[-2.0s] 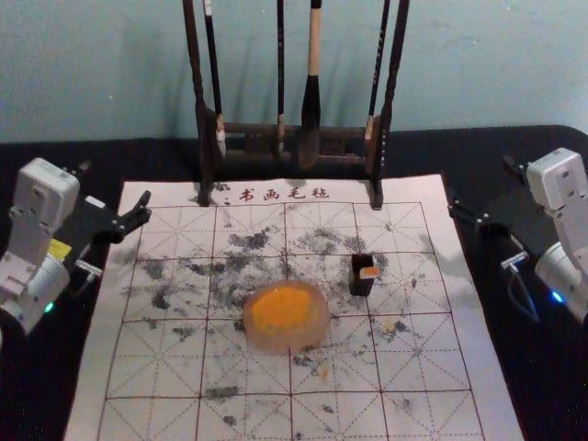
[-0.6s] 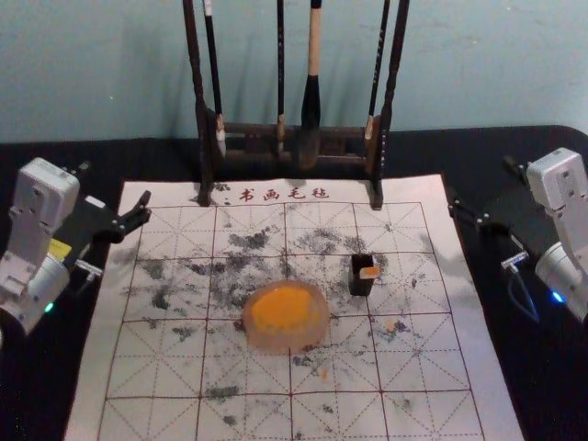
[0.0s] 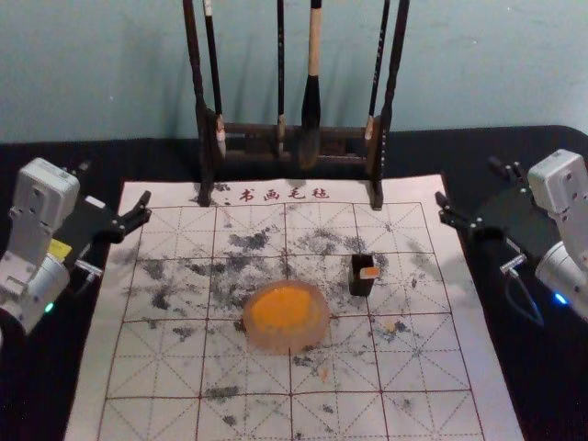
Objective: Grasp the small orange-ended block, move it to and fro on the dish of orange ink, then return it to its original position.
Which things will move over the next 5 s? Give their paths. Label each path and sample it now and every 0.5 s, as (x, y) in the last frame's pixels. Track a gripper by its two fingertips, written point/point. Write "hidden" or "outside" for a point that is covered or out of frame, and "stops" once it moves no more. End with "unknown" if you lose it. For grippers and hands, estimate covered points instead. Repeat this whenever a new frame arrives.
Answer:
small orange-ended block: (366, 278) (366, 278) (366, 278) (366, 278) (366, 278) (366, 278) (366, 278) (366, 277) (366, 275) (369, 264) (375, 236)
robot's right gripper: (439, 192)/(490, 159) (403, 246)/(438, 195) (379, 294)/(397, 234) (362, 294)/(374, 234) (354, 294)/(364, 235) (353, 294)/(364, 236) (352, 294)/(364, 237) (353, 285)/(361, 245) (358, 271)/(360, 258) (359, 265)/(361, 256) (369, 233)/(371, 224)

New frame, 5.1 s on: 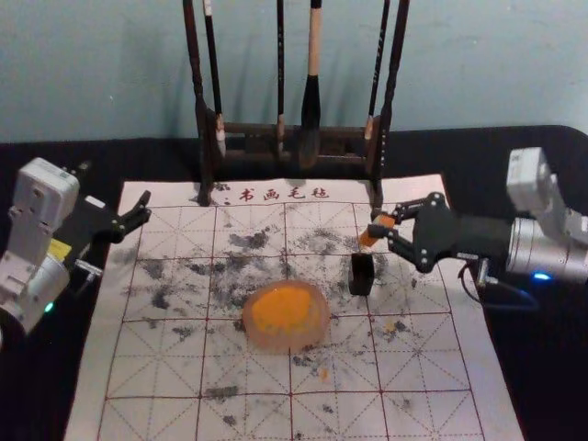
small orange-ended block: (376, 231) (345, 247) (315, 264) (290, 279) (290, 286) (290, 287) (290, 285) (293, 288) (301, 296) (300, 300) (288, 297)
robot's right gripper: (370, 225)/(372, 216) (327, 224)/(328, 214) (285, 254)/(285, 245) (282, 274)/(281, 264) (282, 282)/(281, 273) (280, 282)/(279, 273) (280, 279)/(279, 270) (287, 278)/(286, 269) (296, 286)/(295, 277) (291, 302)/(290, 292) (273, 301)/(271, 291)

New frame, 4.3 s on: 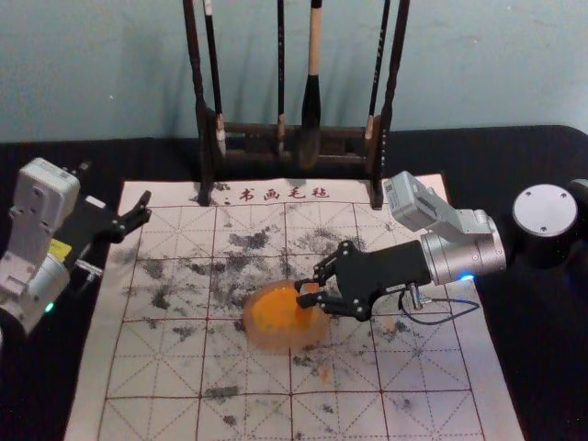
small orange-ended block: (305, 301) (293, 298) (281, 295) (277, 293) (286, 292) (294, 292) (300, 296) (295, 307) (282, 310) (272, 303) (273, 295)
robot's right gripper: (297, 297)/(296, 287) (279, 304)/(278, 294) (265, 294)/(264, 285) (266, 282)/(265, 273) (276, 278)/(275, 269) (286, 282)/(285, 273) (294, 289)/(293, 280) (289, 302)/(287, 293) (273, 306)/(271, 297) (261, 299)/(259, 290) (262, 288)/(261, 278)

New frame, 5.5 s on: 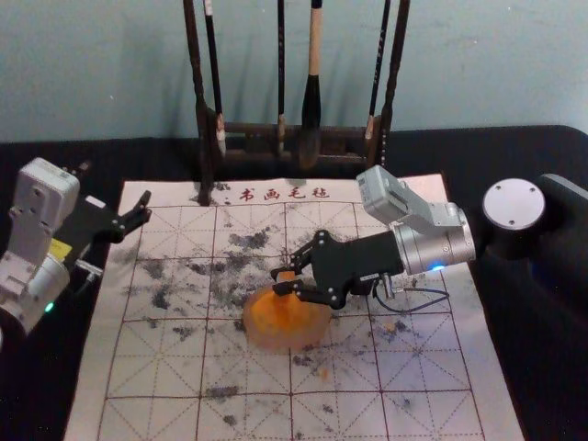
small orange-ended block: (282, 290) (290, 293) (298, 295) (291, 300) (282, 305) (273, 306) (273, 295) (283, 289) (289, 286) (293, 272) (320, 252)
robot's right gripper: (274, 285)/(273, 275) (284, 284)/(283, 275) (291, 287)/(290, 278) (290, 300)/(288, 291) (278, 307)/(276, 298) (264, 301)/(263, 291) (263, 288)/(262, 278) (275, 282)/(274, 273) (281, 282)/(280, 273) (279, 268)/(278, 258) (312, 245)/(312, 235)

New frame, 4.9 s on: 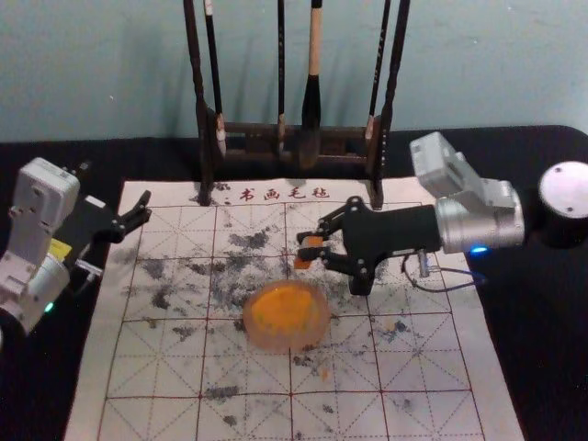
small orange-ended block: (307, 253) (357, 250) (370, 255) (368, 257) (365, 265) (363, 266) (362, 266) (364, 274) (365, 279) stops
robot's right gripper: (299, 249)/(298, 239) (349, 245)/(349, 235) (362, 249)/(362, 240) (360, 251)/(361, 242) (356, 259)/(357, 250) (354, 263)/(354, 254) (352, 266)/(353, 250) (350, 279)/(352, 237) (345, 253)/(356, 196) (377, 211)/(419, 173) (397, 227)/(443, 202)

